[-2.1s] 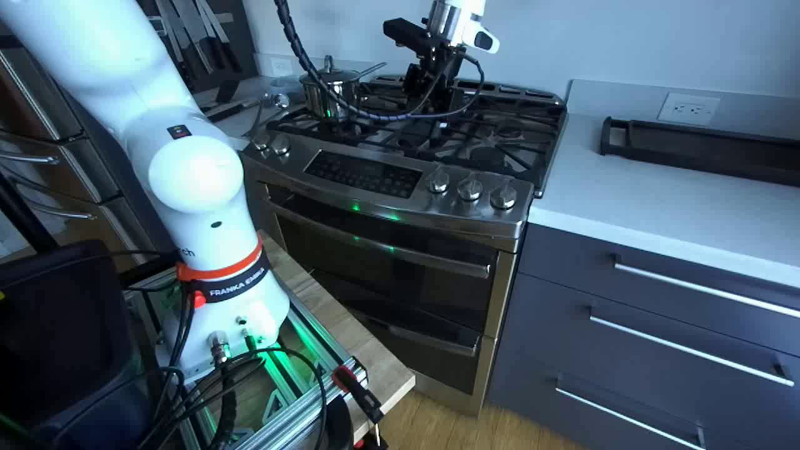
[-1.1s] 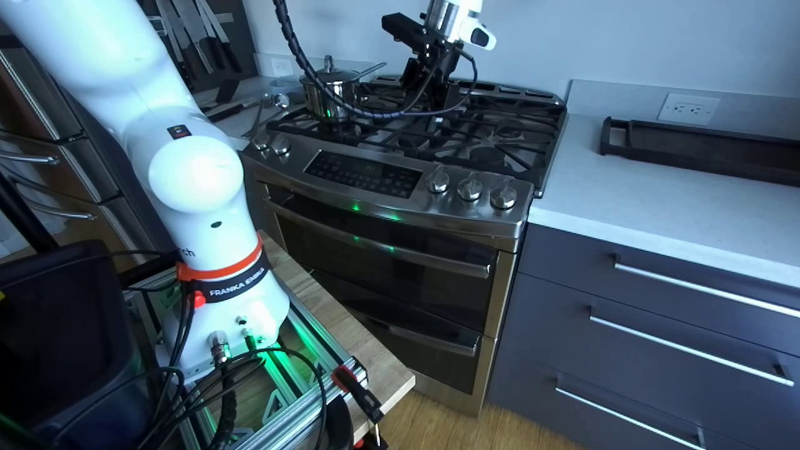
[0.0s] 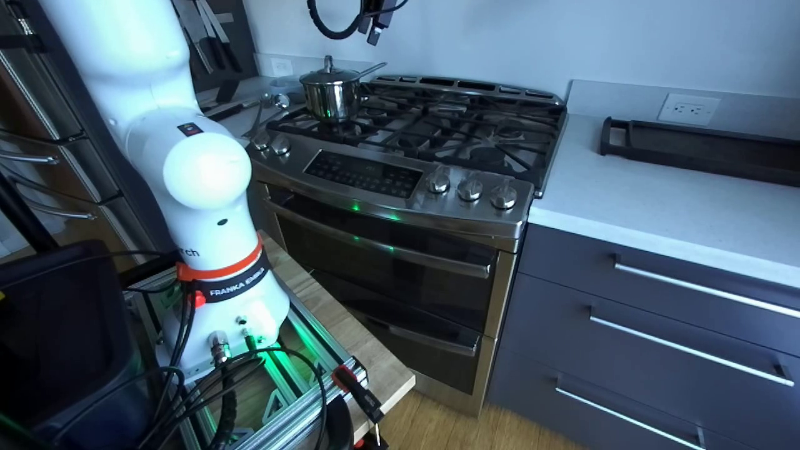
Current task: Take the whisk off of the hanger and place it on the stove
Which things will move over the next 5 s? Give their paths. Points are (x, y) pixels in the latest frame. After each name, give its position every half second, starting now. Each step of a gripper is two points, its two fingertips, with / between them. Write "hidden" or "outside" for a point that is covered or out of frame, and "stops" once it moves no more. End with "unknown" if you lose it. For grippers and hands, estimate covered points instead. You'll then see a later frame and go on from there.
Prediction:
gripper: (372, 45)/(363, 35) (375, 43)/(361, 32) (377, 22)/(352, 10) (382, 12)/(351, 1) outside outside outside outside outside outside outside

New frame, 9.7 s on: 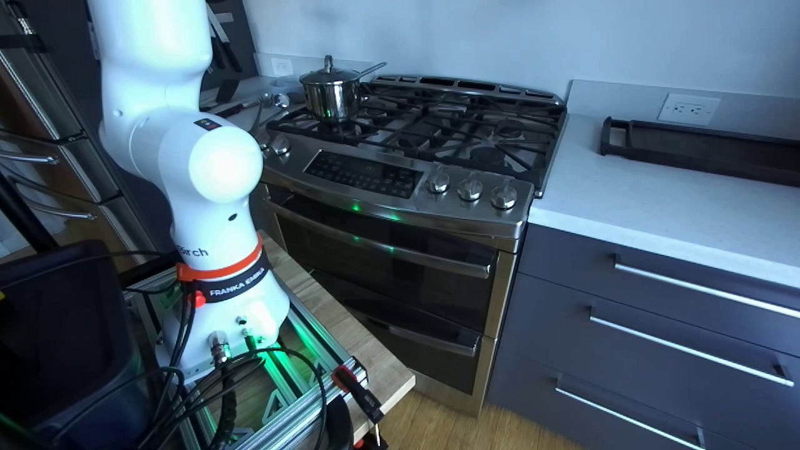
thin metal whisk: hidden hidden hidden hidden hidden hidden hidden hidden (372, 6) (396, 19) (401, 24)

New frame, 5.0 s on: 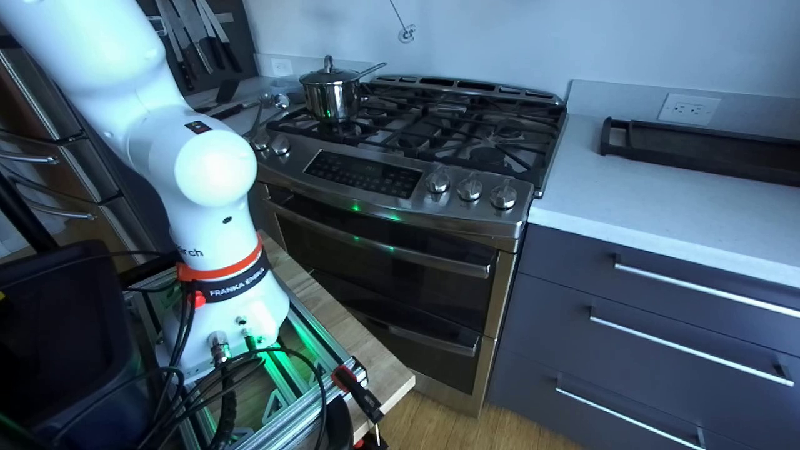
thin metal whisk: (401, 24) (428, 35) (439, 65) (448, 95) (444, 116) (449, 133) (452, 140) stops
gripper: outside (412, 19)/(409, 20) (436, 54)/(433, 55) (435, 85)/(432, 86) (433, 108)/(430, 110) (437, 123)/(434, 125) (439, 131)/(436, 133) (439, 136)/(436, 137) (447, 131)/(433, 137) (459, 119)/(429, 131) (462, 109)/(432, 122)

